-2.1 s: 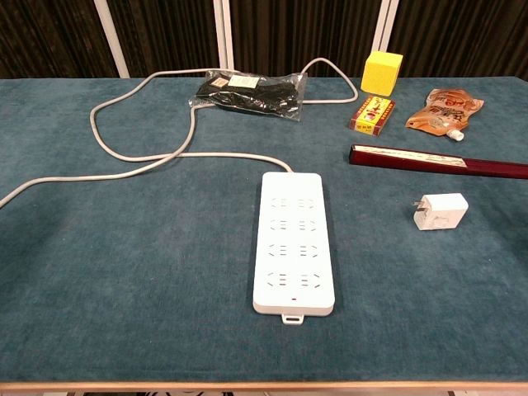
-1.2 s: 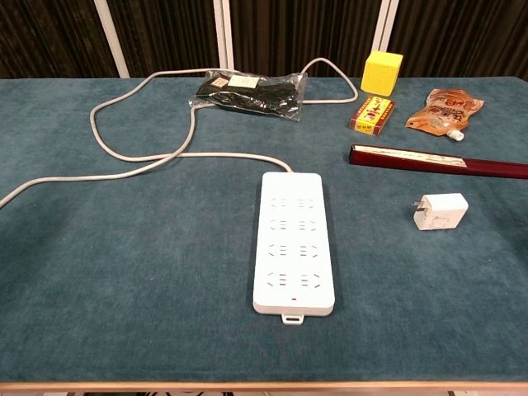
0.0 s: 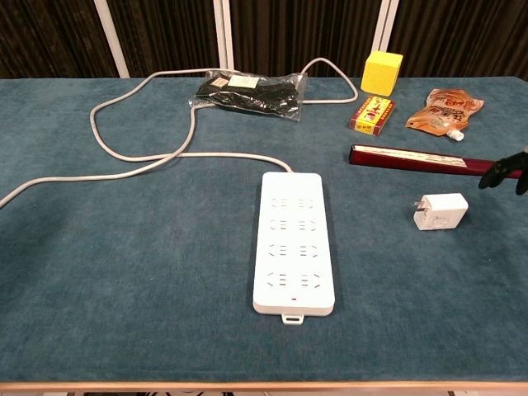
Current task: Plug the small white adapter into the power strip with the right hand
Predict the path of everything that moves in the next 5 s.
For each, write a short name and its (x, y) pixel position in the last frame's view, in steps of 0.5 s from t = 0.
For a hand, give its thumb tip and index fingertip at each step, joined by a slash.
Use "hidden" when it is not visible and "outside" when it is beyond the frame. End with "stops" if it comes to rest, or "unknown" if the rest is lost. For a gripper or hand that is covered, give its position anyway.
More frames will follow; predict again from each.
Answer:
small white adapter: (441, 211) (441, 211) (441, 211) (441, 211) (439, 211) (435, 211) (429, 211) (415, 206) (403, 202) stops
right robot hand: (526, 235)/(481, 186) (526, 250)/(497, 200) (526, 262)/(483, 213) (526, 264)/(474, 215) (522, 263)/(464, 213) (515, 260)/(459, 215) (503, 252)/(454, 216) (496, 242)/(446, 203) (493, 228)/(440, 181) (464, 201)/(431, 148) (428, 219)/(417, 168)

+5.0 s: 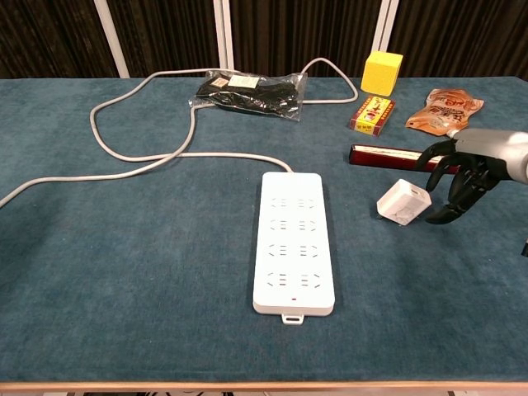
small white adapter: (403, 202) (403, 202) (403, 202) (403, 202) (403, 202) (402, 202) (399, 198) (392, 186) (379, 183) (376, 178) (350, 170)
right robot hand: (428, 219)/(417, 168) (418, 210)/(413, 175) (409, 211)/(406, 179) (404, 211)/(402, 182) (401, 208)/(403, 183) (396, 207)/(401, 183) (393, 204)/(398, 180) (389, 193)/(390, 168) (379, 191)/(371, 165) (371, 186)/(366, 160) (343, 177)/(342, 152)

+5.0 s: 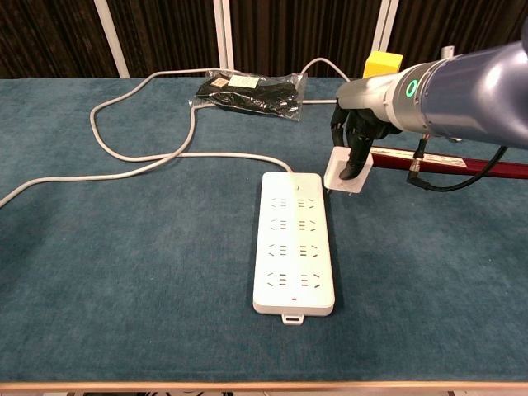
small white adapter: (348, 170) (330, 176) (323, 179) (320, 179) (319, 180) (318, 180) (318, 180) (318, 182) (316, 184) (313, 186) (312, 188)
right robot hand: (342, 177)/(341, 152) (325, 184)/(321, 159) (317, 186)/(313, 161) (313, 186)/(310, 161) (313, 188)/(309, 163) (313, 187)/(307, 163) (312, 188)/(307, 163) (313, 190)/(308, 165) (311, 192)/(305, 167) (307, 194)/(302, 169) (307, 197)/(301, 171)

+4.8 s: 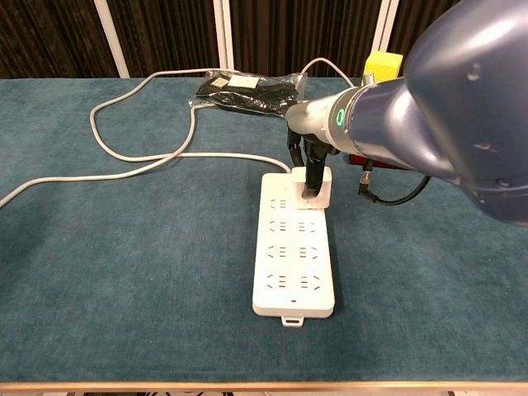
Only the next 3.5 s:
right robot hand: (306, 196)/(301, 170) (307, 198)/(301, 172) (308, 202)/(300, 174) (308, 204)/(300, 176) (310, 206)/(301, 176) (319, 219)/(297, 181) (329, 173)/(304, 124) (458, 124)/(412, 51)

